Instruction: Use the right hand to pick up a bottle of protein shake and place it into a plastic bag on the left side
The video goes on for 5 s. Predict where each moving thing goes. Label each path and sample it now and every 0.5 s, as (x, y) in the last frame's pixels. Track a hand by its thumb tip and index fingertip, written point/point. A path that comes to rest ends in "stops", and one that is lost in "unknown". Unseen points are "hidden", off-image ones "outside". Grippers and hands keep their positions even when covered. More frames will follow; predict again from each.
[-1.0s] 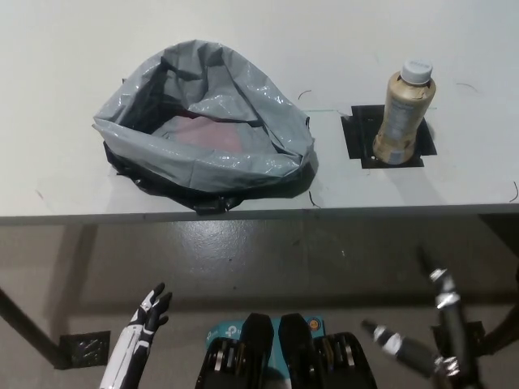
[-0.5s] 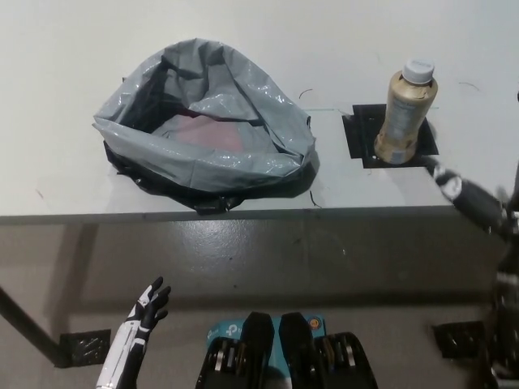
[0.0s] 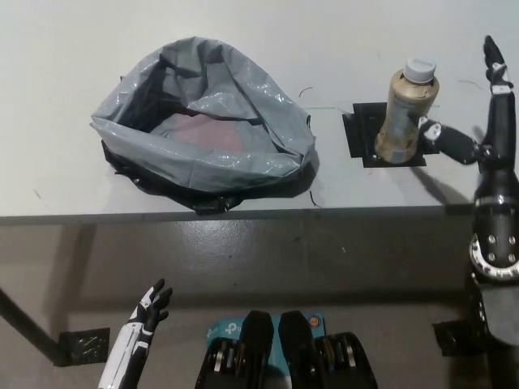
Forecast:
tan protein shake bottle with white cap: (405, 113) (404, 112) (403, 107) (420, 93) (383, 76) (287, 59) (199, 62) (160, 115) (164, 122) stops
left robot hand: (156, 303)/(162, 280) (157, 301)/(163, 277) (157, 295)/(164, 270) (157, 282)/(165, 256) (155, 278)/(163, 252) (156, 279)/(164, 253) (164, 276)/(174, 250) (170, 274)/(182, 249) (171, 274)/(183, 249) (172, 276)/(184, 252) (171, 279)/(182, 255)
right robot hand: (410, 118)/(488, 36) (385, 101)/(451, 32) (373, 99)/(422, 55) (395, 94)/(422, 91) (363, 83)/(388, 71) (271, 82)/(297, 47) (213, 91)/(211, 45) (177, 113)/(151, 36) (182, 122)/(158, 45) (194, 43)/(219, 0) (260, 150)/(272, 28)

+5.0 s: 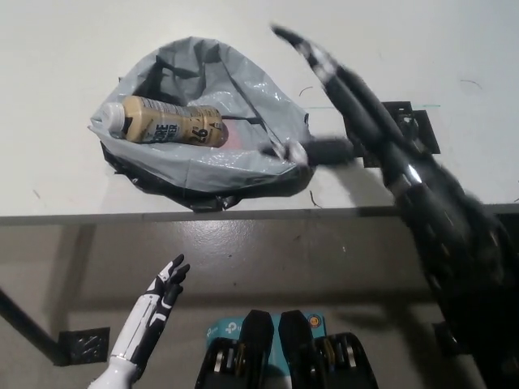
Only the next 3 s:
left robot hand: (171, 279)/(182, 255) (166, 261)/(177, 237) (156, 252)/(166, 226) (151, 259)/(161, 233) (148, 259)/(157, 233) (144, 267)/(154, 241) (145, 284)/(156, 258)
right robot hand: (260, 150)/(272, 28) (341, 241)/(377, 133) (363, 283)/(409, 203) (347, 308)/(379, 237) (345, 311)/(375, 240) (347, 310)/(372, 245) (344, 327)/(367, 260)

